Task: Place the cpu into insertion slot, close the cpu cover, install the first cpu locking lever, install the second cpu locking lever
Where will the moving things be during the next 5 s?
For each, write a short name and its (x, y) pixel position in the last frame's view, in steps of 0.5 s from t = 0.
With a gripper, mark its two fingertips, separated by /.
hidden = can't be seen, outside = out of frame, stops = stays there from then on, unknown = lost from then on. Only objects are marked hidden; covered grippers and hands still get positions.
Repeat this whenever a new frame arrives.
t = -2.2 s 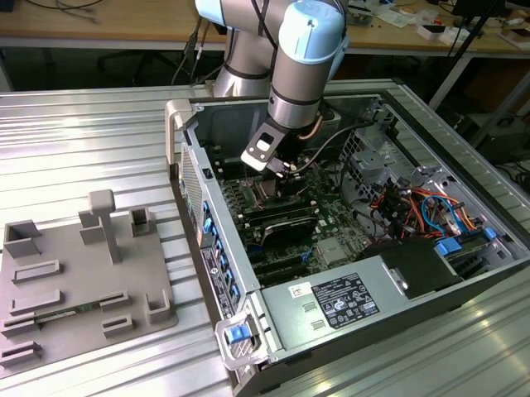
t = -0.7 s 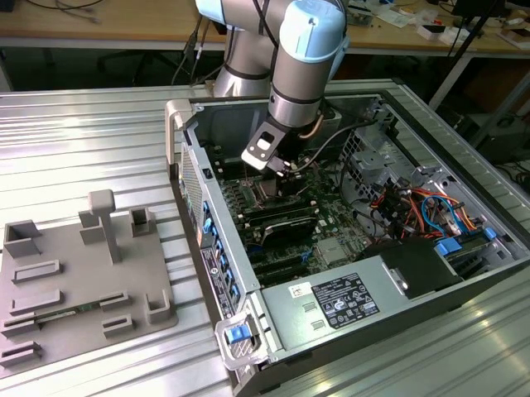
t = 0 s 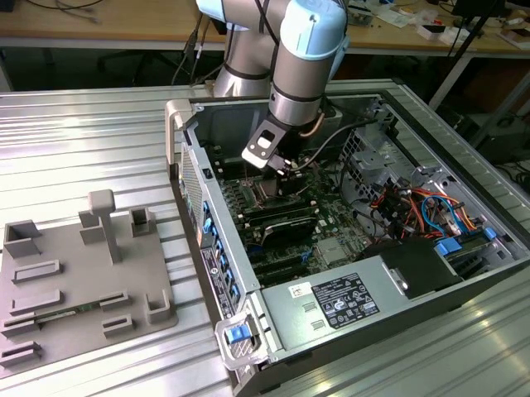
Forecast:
gripper: (282, 193)/(271, 173) (283, 191)/(272, 171) (284, 188)/(273, 168) (283, 183)/(275, 169) (280, 178)/(278, 175) (279, 176)/(279, 176) (279, 176)/(279, 176) (279, 176)/(279, 176) (279, 176)/(279, 176) (280, 174)/(280, 173) (285, 173)/(285, 173)

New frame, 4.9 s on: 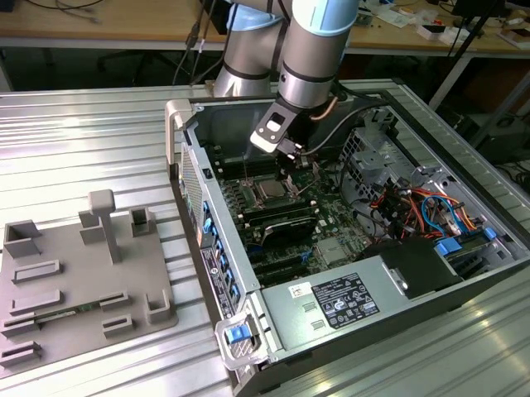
gripper: (284, 173)/(283, 173) (286, 172)/(286, 172) (287, 170)/(286, 169) (288, 169)/(288, 168) (290, 168)/(289, 168) (291, 164)/(291, 164) (292, 161)/(292, 161) (301, 160)/(301, 160) (304, 158)/(304, 157) (315, 155)/(315, 155) (322, 154)/(322, 154)

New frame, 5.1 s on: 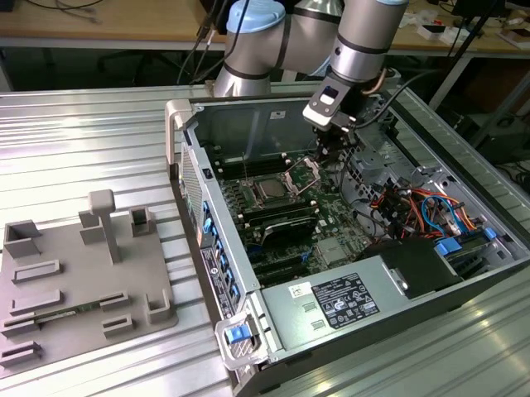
gripper: (323, 153)/(323, 153) (329, 153)/(329, 153) (329, 156)/(329, 156) (327, 160)/(327, 160) (323, 161)/(323, 161) (322, 161)/(322, 161) (322, 161)/(321, 161) (321, 162)/(321, 161) (320, 162)/(319, 162) (317, 162)/(317, 162) (307, 164)/(307, 164)

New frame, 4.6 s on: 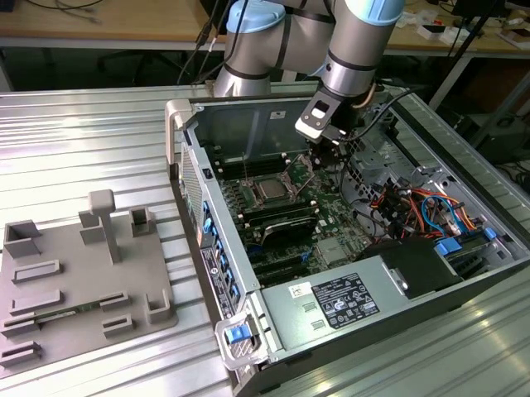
metal CPU socket cover: (297, 174) (293, 174) (287, 176) (274, 186) (271, 188) stops
gripper: (316, 163)/(316, 162) (306, 164)/(306, 164) (302, 165)/(302, 165) (300, 166)/(300, 165) (300, 166)/(300, 165) (298, 166)/(298, 166) (295, 167)/(294, 166) stops

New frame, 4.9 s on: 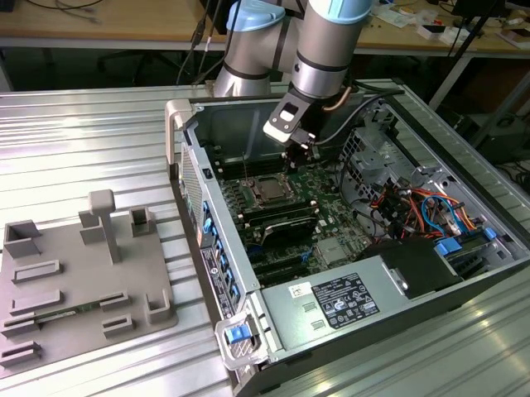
gripper: (293, 167)/(293, 167) (291, 167)/(291, 167) (288, 168)/(288, 168) (288, 168)/(288, 168) (288, 168)/(288, 168) (287, 169)/(287, 168) (282, 172)/(282, 172) (274, 176)/(274, 176) (269, 179)/(269, 179) stops

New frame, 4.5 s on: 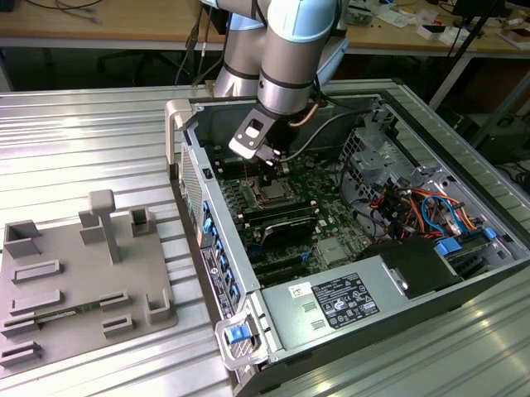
gripper: (267, 180)/(267, 180) (266, 181)/(266, 181) (264, 184)/(264, 183) (264, 184)/(264, 184) (264, 184)/(264, 184) (264, 184)/(264, 184) (266, 183)/(266, 183) (277, 181)/(277, 181) stops

